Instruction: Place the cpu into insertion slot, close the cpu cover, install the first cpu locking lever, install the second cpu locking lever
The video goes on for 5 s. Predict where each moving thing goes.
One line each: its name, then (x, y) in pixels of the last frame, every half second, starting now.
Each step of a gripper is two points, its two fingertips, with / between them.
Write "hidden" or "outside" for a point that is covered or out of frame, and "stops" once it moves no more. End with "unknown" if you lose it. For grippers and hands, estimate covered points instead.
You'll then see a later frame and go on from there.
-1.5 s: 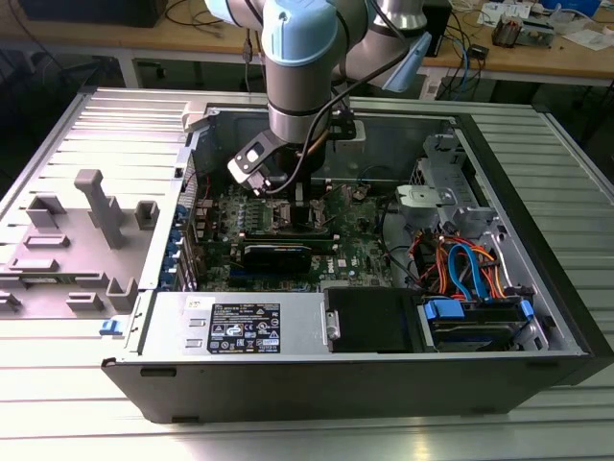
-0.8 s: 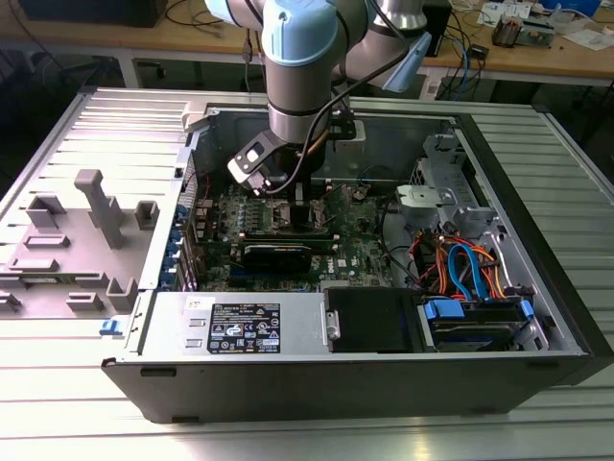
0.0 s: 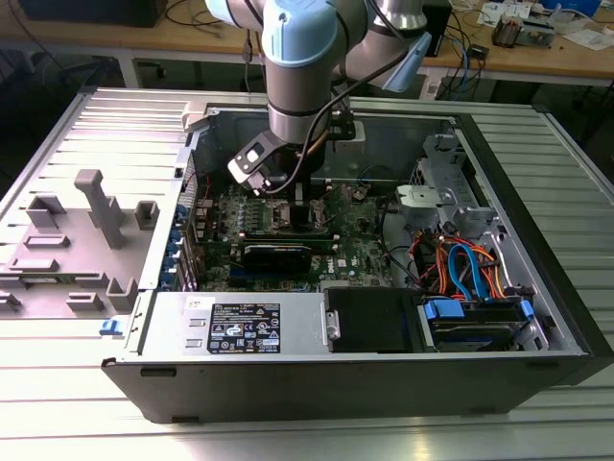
gripper: (298, 227)/(298, 204) (298, 227)/(298, 204) (298, 227)/(298, 203) (298, 227)/(298, 204) (298, 226)/(298, 203) (300, 213)/(300, 201) (300, 208)/(300, 205) stops

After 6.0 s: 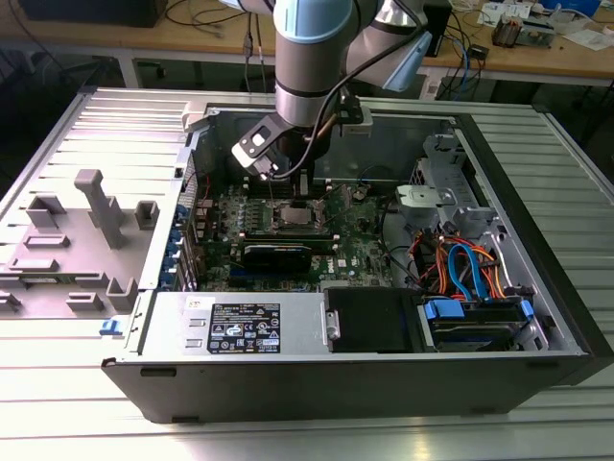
gripper: (298, 206)/(298, 205) (304, 206)/(304, 205) (304, 202)/(304, 202) (305, 202)/(305, 202) (305, 202)/(305, 202) (306, 202)/(306, 202) (311, 202)/(311, 202) stops

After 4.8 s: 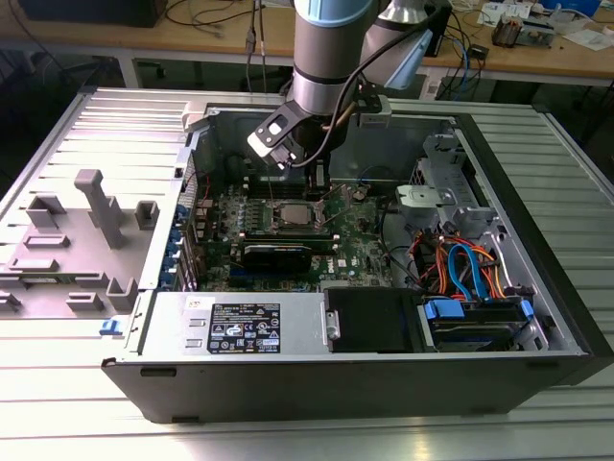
gripper: (312, 199)/(312, 199) (314, 199)/(314, 199) (315, 198)/(315, 198) (317, 197)/(317, 197) (320, 197)/(320, 196) (322, 193)/(322, 193) (327, 193)/(327, 192) (331, 189)/(331, 189) (345, 189)/(345, 189) (353, 189)/(353, 189) (359, 189)/(359, 189)

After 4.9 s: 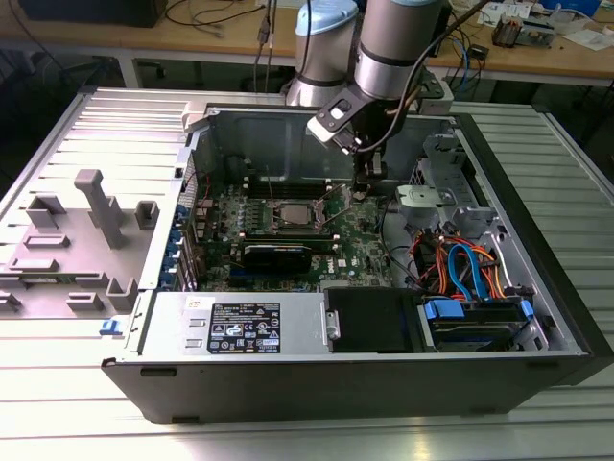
gripper: (358, 189)/(358, 189) (361, 190)/(361, 189) (360, 193)/(360, 193) (359, 197)/(359, 197) (358, 200)/(358, 199) (354, 200)/(353, 199) stops

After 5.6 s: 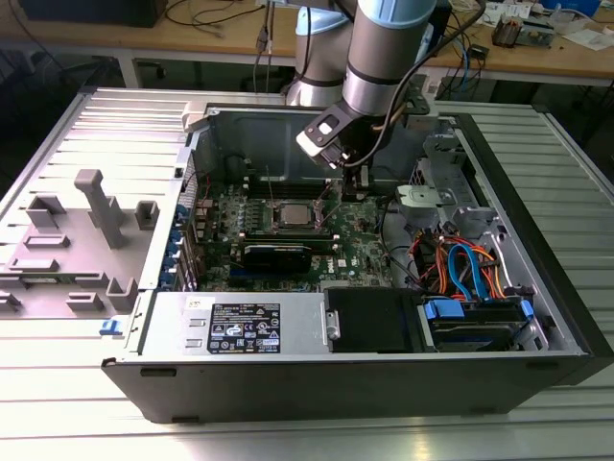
metal CPU socket cover: (329, 202) (328, 201) (326, 200) (324, 200) (323, 199) (322, 199) (320, 199) (311, 204) (301, 211) (296, 213) (296, 213)
gripper: (347, 199)/(347, 199) (345, 199)/(345, 199) (341, 199)/(340, 199) (338, 199)/(338, 199) (336, 199)/(336, 199) (333, 199)/(333, 199) (331, 199)/(331, 199) (329, 199)/(329, 199) (326, 199)/(326, 199) (326, 199)/(326, 199) (319, 200)/(319, 200)

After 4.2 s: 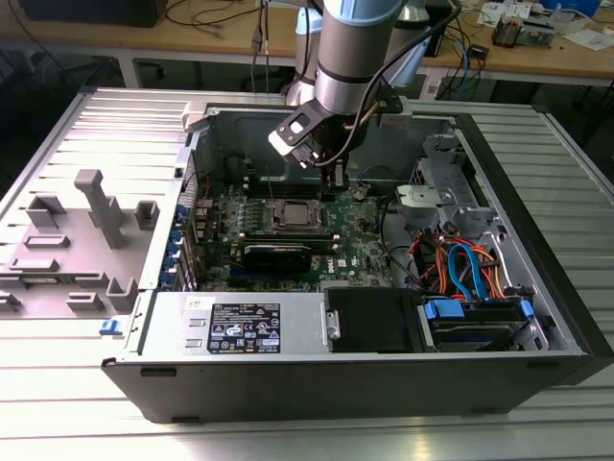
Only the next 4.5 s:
gripper: (326, 199)/(326, 199) (324, 199)/(324, 199) (313, 201)/(313, 200) (303, 202)/(303, 201) (290, 203)/(290, 203) (286, 204)/(286, 203) (284, 212)/(284, 212) (284, 212)/(284, 212) (284, 212)/(284, 212) (290, 212)/(290, 212)

